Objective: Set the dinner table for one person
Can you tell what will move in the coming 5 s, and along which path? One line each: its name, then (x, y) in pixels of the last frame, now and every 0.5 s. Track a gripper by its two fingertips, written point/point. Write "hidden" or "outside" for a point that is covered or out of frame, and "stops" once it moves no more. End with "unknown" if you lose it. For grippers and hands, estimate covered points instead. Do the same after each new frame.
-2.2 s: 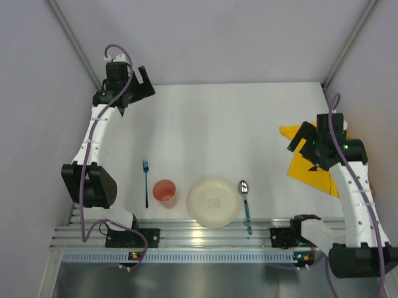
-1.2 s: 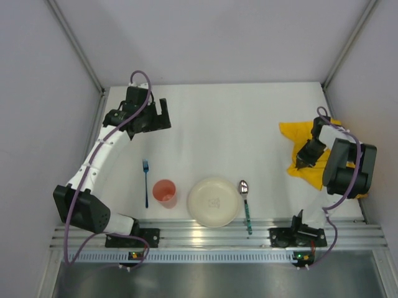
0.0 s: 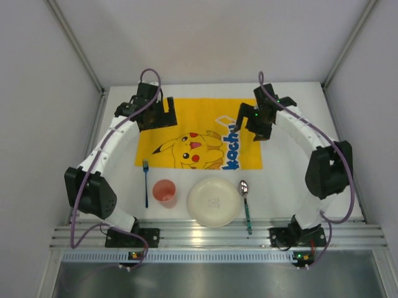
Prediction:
cream round plate: (215, 202) (215, 202) (215, 202) (215, 202) (213, 202) (208, 195) (200, 159) (197, 129) (200, 132) stops
robot's left gripper: (154, 127)/(175, 123) (144, 130)/(165, 126) (146, 141)/(167, 135) (152, 145)/(173, 139) (149, 147)/(171, 141) (150, 147)/(171, 142) (149, 138)/(170, 133) (140, 137)/(163, 133) (141, 139)/(164, 135) (134, 119)/(158, 115) (121, 137)/(143, 130)
robot's right gripper: (233, 133)/(253, 140) (239, 151)/(259, 157) (235, 201)/(256, 200) (234, 205)/(250, 204) (228, 202)/(241, 201) (234, 202)/(234, 202) (222, 148)/(223, 148) (219, 133)/(220, 133) (213, 132)/(233, 133) (184, 185)/(200, 177) (171, 194)/(185, 185)

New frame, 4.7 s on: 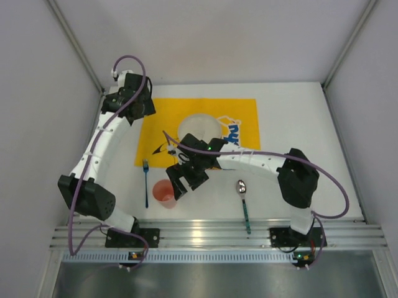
pink plastic cup: (165, 194) (164, 192) (167, 188) (192, 154) (247, 101) (244, 105) stops
blue fork: (146, 183) (146, 183) (146, 183) (146, 183) (146, 183) (146, 183) (146, 183) (148, 183) (148, 173) (146, 155) (150, 137)
robot's left gripper: (122, 118)/(145, 111) (118, 142)/(141, 134) (120, 143)/(142, 136) (126, 144)/(149, 137) (135, 157)/(157, 151) (138, 159)/(159, 154) (139, 186)/(157, 179) (146, 182)/(156, 177) (151, 178)/(151, 178) (146, 172)/(146, 172) (150, 129)/(150, 129)
robot's right gripper: (176, 198)/(192, 189) (171, 194)/(186, 185) (176, 183)/(179, 182) (205, 145)/(206, 144) (254, 104)/(255, 104) (241, 104)/(259, 108) (283, 87)/(305, 97) (288, 137)/(310, 147) (293, 151)/(316, 161) (296, 157)/(319, 167) (297, 158)/(320, 168)

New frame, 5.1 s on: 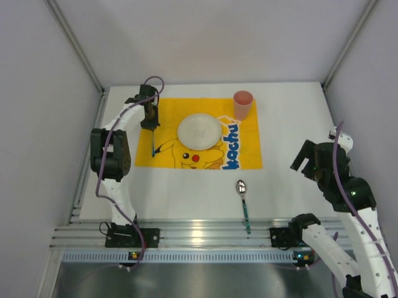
green-handled spoon: (245, 206) (245, 206) (245, 206) (245, 206) (245, 206) (241, 197) (234, 152) (236, 138) (233, 138) stops
robot's left gripper: (153, 129)/(153, 129) (144, 125)/(162, 124) (131, 120)/(152, 116) (139, 139)/(159, 134) (134, 141)/(155, 136) (133, 142)/(154, 138) (134, 144)/(155, 140) (133, 150)/(154, 145) (132, 153)/(153, 148) stops
robot's right gripper: (297, 160)/(320, 169) (300, 166)/(323, 177) (277, 168)/(298, 175) (246, 193)/(263, 193) (236, 200)/(248, 199) (243, 204)/(244, 204) (246, 122)/(246, 122) (237, 136)/(238, 136) (231, 135)/(232, 135) (230, 132)/(233, 132) (229, 127)/(234, 127)

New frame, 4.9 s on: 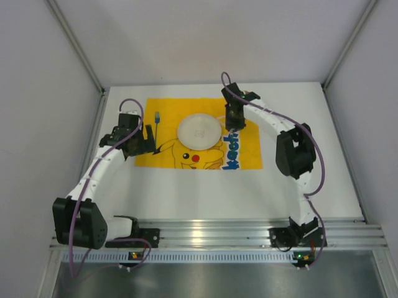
robot's left gripper: (131, 153)/(152, 149) (123, 120)/(145, 113) (128, 168)/(148, 165) (130, 151)/(149, 148) (131, 147)/(151, 145) stops
robot's right gripper: (229, 130)/(234, 130) (219, 113)/(243, 106) (262, 160)/(279, 160) (268, 161)/(289, 159) (273, 164)/(297, 166) (286, 155)/(308, 159) (281, 140)/(303, 142) (280, 137)/(302, 137) stops

